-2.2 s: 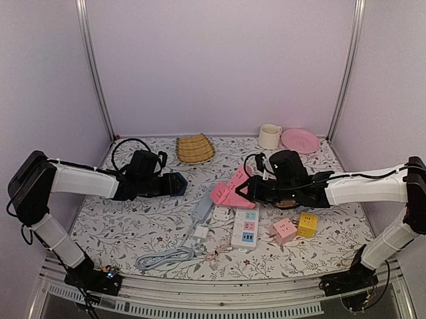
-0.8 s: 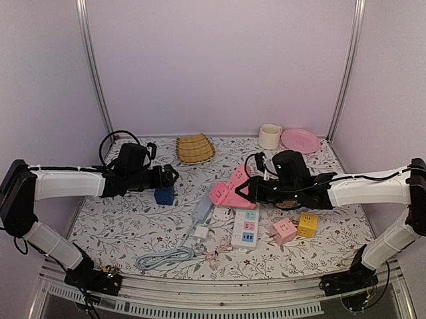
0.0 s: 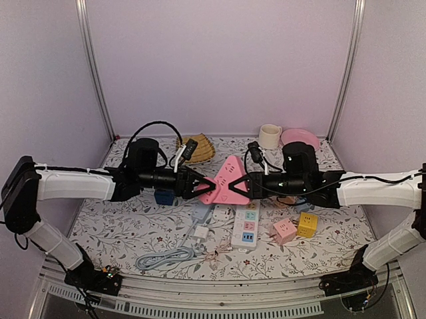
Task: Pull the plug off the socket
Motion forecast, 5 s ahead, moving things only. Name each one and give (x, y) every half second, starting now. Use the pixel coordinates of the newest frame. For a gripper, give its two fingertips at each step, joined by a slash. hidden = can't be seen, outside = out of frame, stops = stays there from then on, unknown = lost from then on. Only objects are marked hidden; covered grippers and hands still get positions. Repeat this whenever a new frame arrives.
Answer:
small pink plug: (208, 189) (212, 185) (216, 185) (218, 186) (219, 187) (218, 185) (213, 180) (206, 176) (188, 190) (167, 210) (162, 216)
pink triangular socket: (230, 183) (236, 178) (239, 178) (241, 179) (241, 181) (240, 178) (248, 178) (256, 181) (265, 179) (289, 172) (314, 176)
robot's left gripper: (209, 181)/(216, 187) (213, 184)/(217, 188) (218, 185)/(221, 188) (223, 186)/(225, 187) (222, 188)/(224, 190) (221, 185)/(224, 187) (217, 182)/(219, 184) (212, 173)/(214, 175) (190, 193)/(193, 194) (168, 211)/(171, 211) (164, 216)/(166, 216)
robot's right gripper: (230, 185)/(234, 185) (236, 179)/(240, 179) (238, 179)/(243, 179) (241, 181)/(245, 182) (241, 181)/(247, 182) (241, 179)/(247, 180) (239, 177)/(244, 178) (258, 183)/(264, 183) (263, 180)/(270, 181) (288, 170)/(294, 172) (318, 171)/(323, 174)

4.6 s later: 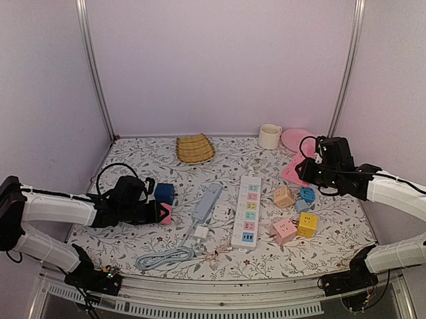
pink triangular socket: (298, 170) (321, 178) (330, 188) (329, 196) (327, 201) stops
robot's left gripper: (165, 213)/(168, 213) (164, 217)/(166, 217) (155, 218)/(167, 215) (145, 212)/(165, 208) (140, 203)/(162, 198) (140, 197)/(162, 192) (137, 185)/(158, 180) (127, 171)/(149, 164) (110, 171)/(132, 163) (96, 169)/(119, 162) (79, 182)/(101, 175)
robot's right gripper: (299, 167)/(305, 170) (322, 177)/(327, 180) (329, 186)/(334, 191) (330, 184)/(342, 197) (330, 181)/(346, 199) (331, 178)/(348, 195) (325, 177)/(343, 192) (328, 161)/(348, 171) (324, 164)/(346, 167) (324, 164)/(346, 164) (327, 163)/(349, 165)

